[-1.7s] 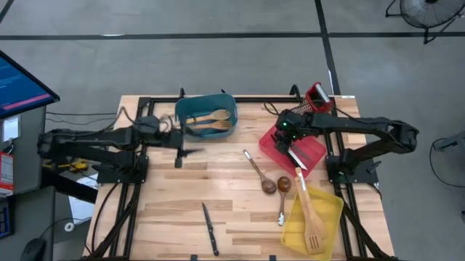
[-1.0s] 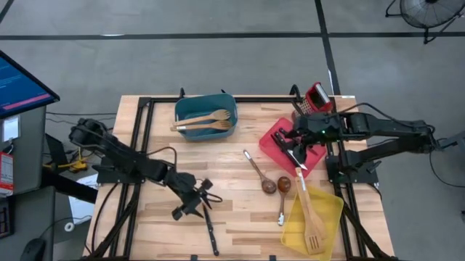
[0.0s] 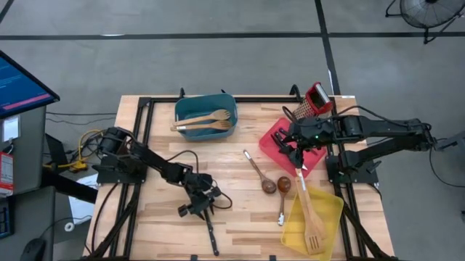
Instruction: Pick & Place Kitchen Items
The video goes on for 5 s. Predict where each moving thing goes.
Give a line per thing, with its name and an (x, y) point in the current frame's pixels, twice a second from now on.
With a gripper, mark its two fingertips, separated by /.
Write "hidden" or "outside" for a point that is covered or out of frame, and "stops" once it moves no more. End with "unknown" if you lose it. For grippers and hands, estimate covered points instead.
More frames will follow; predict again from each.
black knife: (210, 229) (215, 228) (223, 203) (228, 174) (227, 163) (229, 162) (229, 160) (230, 156) (240, 147) (267, 147) (295, 148)
robot's left gripper: (212, 216)/(205, 220) (211, 212)/(206, 215) (215, 200)/(214, 202) (218, 171)/(217, 172) (216, 163)/(216, 164) (216, 161)/(215, 162) (216, 160)/(216, 162) (216, 159)/(216, 161) (209, 142)/(209, 151) (193, 130)/(194, 139) (193, 131)/(194, 140)
robot's right gripper: (279, 151)/(282, 142) (279, 151)/(282, 142) (276, 155)/(279, 145) (258, 162)/(260, 151) (240, 164)/(241, 149) (236, 167)/(236, 154) (239, 165)/(240, 156) (241, 161)/(241, 158) (253, 146)/(254, 142) (271, 136)/(271, 132) (301, 164)/(298, 159)

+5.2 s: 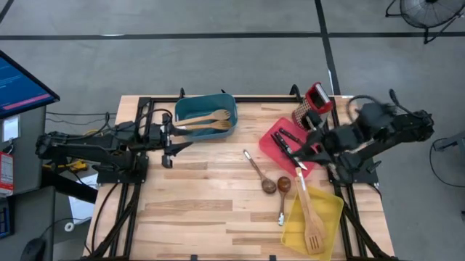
black knife: (307, 148) (264, 120) (256, 95) (282, 99) (299, 136) (298, 142) stops
robot's left gripper: (193, 133)/(193, 141) (193, 135)/(193, 143) (193, 135)/(193, 143) (193, 135)/(193, 143) (193, 135)/(193, 143) (193, 135)/(193, 143) (193, 135)/(193, 143) (193, 135)/(193, 143) (195, 136)/(196, 145) (216, 149)/(215, 162) (243, 165)/(240, 177)
robot's right gripper: (295, 161)/(293, 156) (272, 120)/(274, 116) (277, 97)/(278, 94) (292, 108)/(295, 106) (306, 146)/(309, 145) (303, 152)/(306, 150) (301, 152)/(303, 150) (299, 151)/(301, 149) (298, 153)/(301, 151) (288, 154)/(295, 147) (282, 152)/(287, 144)

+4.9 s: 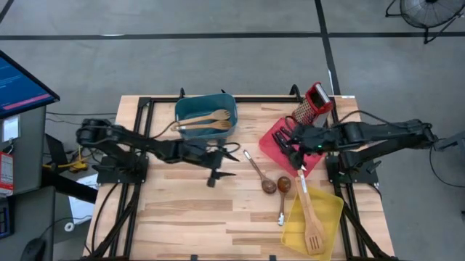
brown wooden spoon: (261, 173) (261, 173) (261, 173) (258, 177) (255, 180) (254, 181) (254, 181) (252, 177) (243, 169) (193, 150) (128, 135)
robot's left gripper: (238, 162)/(236, 174) (254, 164)/(251, 175) (257, 163)/(254, 173) (254, 163)/(252, 173) (251, 173)/(250, 179) (254, 170)/(251, 179) (253, 172)/(248, 183) (248, 176)/(248, 177) (245, 171)/(245, 172) (203, 152)/(203, 152) (122, 141)/(121, 143)
robot's right gripper: (281, 151)/(286, 143) (284, 155)/(287, 146) (284, 155)/(287, 146) (284, 155)/(287, 147) (284, 156)/(287, 148) (285, 160)/(287, 152) (284, 160)/(286, 152) (284, 160)/(286, 152) (283, 159)/(285, 152) stops

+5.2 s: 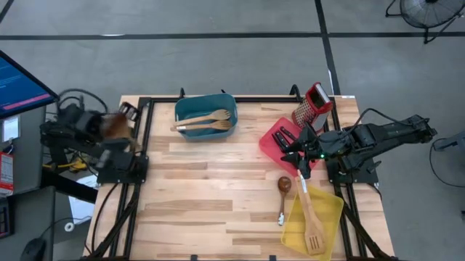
brown wooden spoon: (111, 132) (198, 100) (201, 96) (201, 97) (200, 108) (200, 114) (203, 117) (207, 121) stops
robot's left gripper: (134, 140)/(133, 141) (193, 103)/(194, 104) (199, 97)/(199, 98) (202, 101)/(202, 102) (194, 108)/(195, 109) (196, 115)/(196, 116) (198, 118)/(199, 120) (200, 118)/(201, 122) (189, 102)/(191, 109) (185, 104)/(188, 111) (190, 109)/(192, 116)
robot's right gripper: (281, 159)/(282, 151) (281, 159)/(282, 151) (281, 159)/(282, 151) (281, 159)/(283, 152) (281, 158)/(283, 151) (282, 159)/(284, 151) (283, 159)/(284, 152) (283, 157)/(285, 151) (276, 179)/(280, 174) (276, 189)/(282, 185) (276, 192)/(283, 184)

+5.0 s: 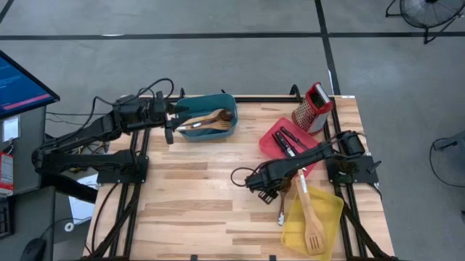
dark brown wooden spoon: (283, 199) (283, 201) (281, 201) (284, 195) (284, 195) (284, 195) (284, 195) (283, 195) (274, 191) (258, 179) (255, 177)
yellow plastic tray: (312, 223) (312, 223) (321, 221) stops
slotted wooden spatula: (310, 215) (310, 215) (321, 213) (321, 213) (321, 213) (321, 213) (321, 213) (321, 213) (317, 215) stops
robot's left gripper: (190, 109)/(192, 116) (191, 111)/(193, 118) (191, 111)/(193, 118) (191, 111)/(193, 118) (190, 110)/(193, 119) (190, 110)/(193, 119) (191, 113)/(194, 121) (191, 113)/(194, 122) (191, 113)/(194, 121) (191, 113)/(194, 121) (192, 118)/(194, 126)
robot's right gripper: (276, 192)/(283, 184) (279, 192)/(283, 187) (271, 189)/(271, 189) (259, 179)/(260, 177) (273, 188)/(279, 179) (279, 194)/(279, 193) (287, 200)/(287, 200) (288, 200)/(288, 199) (275, 196)/(275, 196) (243, 173)/(243, 172) (245, 175)/(246, 166)

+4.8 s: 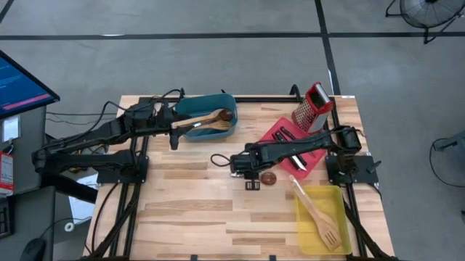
dark brown wooden spoon: (255, 177) (255, 177) (255, 178) (256, 174) (271, 180) (270, 155) (248, 106) (227, 103) (215, 106) (217, 110) (220, 115)
robot's right gripper: (247, 172)/(248, 167) (246, 179)/(246, 169) (249, 178)/(249, 176) (238, 168)/(238, 166) (260, 174)/(258, 171) (270, 179)/(268, 174) (247, 100)/(250, 97) (222, 96)/(223, 93) (208, 104)/(209, 102) (213, 109)/(214, 107) (217, 111)/(218, 109)

